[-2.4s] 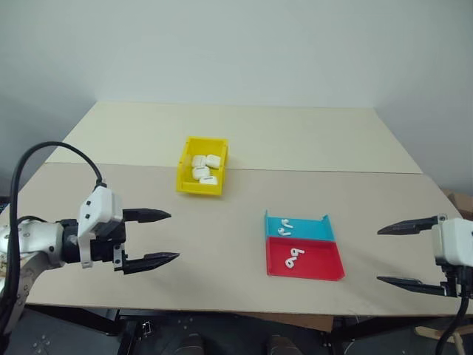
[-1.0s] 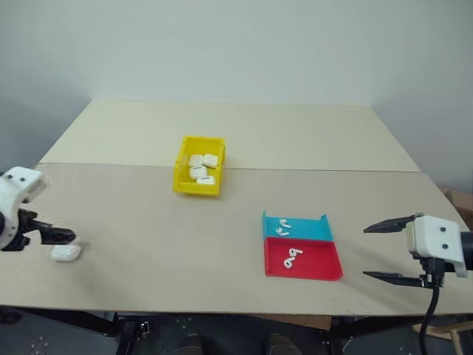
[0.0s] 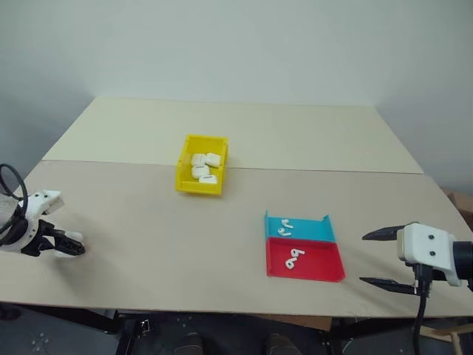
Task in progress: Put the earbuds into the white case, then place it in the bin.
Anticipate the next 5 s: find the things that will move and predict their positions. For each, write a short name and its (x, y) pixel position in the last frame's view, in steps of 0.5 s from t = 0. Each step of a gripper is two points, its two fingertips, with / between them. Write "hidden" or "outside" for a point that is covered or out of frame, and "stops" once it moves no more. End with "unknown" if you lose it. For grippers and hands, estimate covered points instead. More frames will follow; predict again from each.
white earbud case: (68, 247) (68, 247) (70, 243) (152, 200) (207, 212) (217, 233) (216, 243) stops
left gripper: (78, 238)/(85, 251) (79, 240)/(86, 254) (77, 239)/(84, 253) (152, 197)/(163, 217) (206, 204)/(219, 232) (217, 221)/(229, 253) (218, 230)/(229, 263) stops
right gripper: (361, 238)/(359, 278) (362, 238)/(359, 278) (362, 238)/(359, 278) (356, 226)/(356, 266) (323, 232)/(335, 273) (303, 239)/(313, 271) (292, 245)/(299, 270) (287, 250)/(295, 270) (287, 252)/(293, 269) (287, 255)/(293, 269) (287, 259)/(291, 266)

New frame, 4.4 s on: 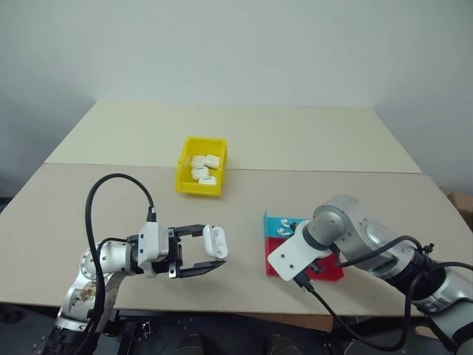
white earbud case: (215, 242) (216, 242) (234, 225) (251, 216) (257, 217) (257, 219) (253, 223) (238, 237) (223, 251) (219, 258) (223, 259)
white earbud: hidden hidden (299, 206) (303, 172) (287, 173) (269, 197) (260, 210) (244, 225) (227, 241) (222, 249) (226, 250)
left gripper: (216, 229)/(226, 261) (216, 230)/(227, 262) (233, 212)/(249, 248) (250, 202)/(267, 242) (255, 202)/(274, 244) (255, 203)/(273, 247) (252, 206)/(268, 251) (237, 221)/(250, 261) (222, 235)/(233, 272) (218, 243)/(227, 278) (221, 244)/(231, 278)
right gripper: (287, 254)/(293, 269) (287, 258)/(292, 267) (292, 219)/(294, 230) (300, 162)/(298, 178) (284, 162)/(280, 180) (265, 187)/(262, 206) (262, 197)/(260, 215) (275, 202)/(273, 217) (288, 207)/(285, 219) (287, 212)/(285, 223) (285, 216)/(285, 227)

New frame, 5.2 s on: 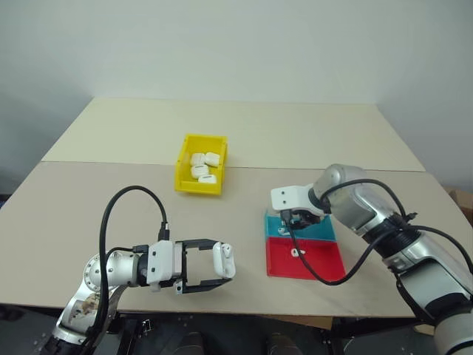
white earbud case: (224, 260) (225, 258) (225, 257) (225, 257) (225, 258) (225, 258) (230, 250) (255, 207) (274, 190) (276, 194) (275, 195)
white earbud: (227, 251) (228, 249) (228, 248) (228, 248) (228, 248) (228, 249) (233, 240) (256, 197) (277, 177) (280, 181) (279, 183)
white earbud: (287, 223) (287, 223) (287, 223) hidden hidden hidden hidden (307, 158) (305, 160) (290, 192) (285, 197)
left gripper: (222, 244)/(232, 279) (224, 242)/(233, 277) (224, 241)/(234, 276) (224, 241)/(234, 276) (224, 241)/(233, 276) (224, 242)/(233, 277) (228, 234)/(239, 269) (251, 195)/(270, 229) (271, 177)/(292, 216) (273, 180)/(293, 220) (272, 182)/(292, 222)
right gripper: (285, 217)/(285, 229) (285, 217)/(286, 229) (283, 217)/(285, 228) (284, 218)/(286, 227) (284, 219)/(286, 226) (284, 220)/(287, 225) (287, 209)/(289, 215) (306, 154)/(302, 165) (302, 152)/(296, 170) (290, 183)/(285, 200) (285, 188)/(279, 206)

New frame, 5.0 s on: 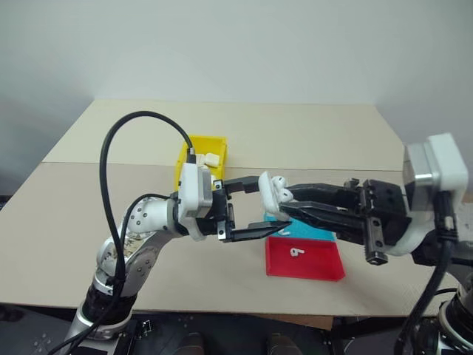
white earbud case: (275, 195) (275, 195) (274, 195) (286, 197) (292, 197) (273, 192) (240, 182) (206, 171) (198, 175) stops
white earbud: (279, 183) (278, 184) (278, 185) (290, 190) hidden hidden hidden hidden hidden hidden hidden
white earbud: (285, 197) (283, 199) (282, 203) (294, 203) hidden hidden hidden hidden hidden hidden hidden
left gripper: (272, 182)/(292, 222) (272, 182)/(290, 222) (271, 183)/(289, 221) (284, 182)/(297, 217) (291, 184)/(301, 219) (271, 181)/(283, 209) (236, 171)/(251, 191) (201, 162)/(219, 173) (192, 157)/(219, 169) (188, 168)/(208, 190) (149, 217)/(158, 251)
right gripper: (285, 188)/(279, 206) (294, 177)/(289, 198) (308, 163)/(302, 189) (275, 175)/(273, 180) (264, 199)/(263, 204) (274, 199)/(272, 204) (291, 188)/(290, 191) (308, 176)/(308, 179) (316, 185)/(315, 188) (343, 217)/(341, 220) (389, 239)/(388, 242)

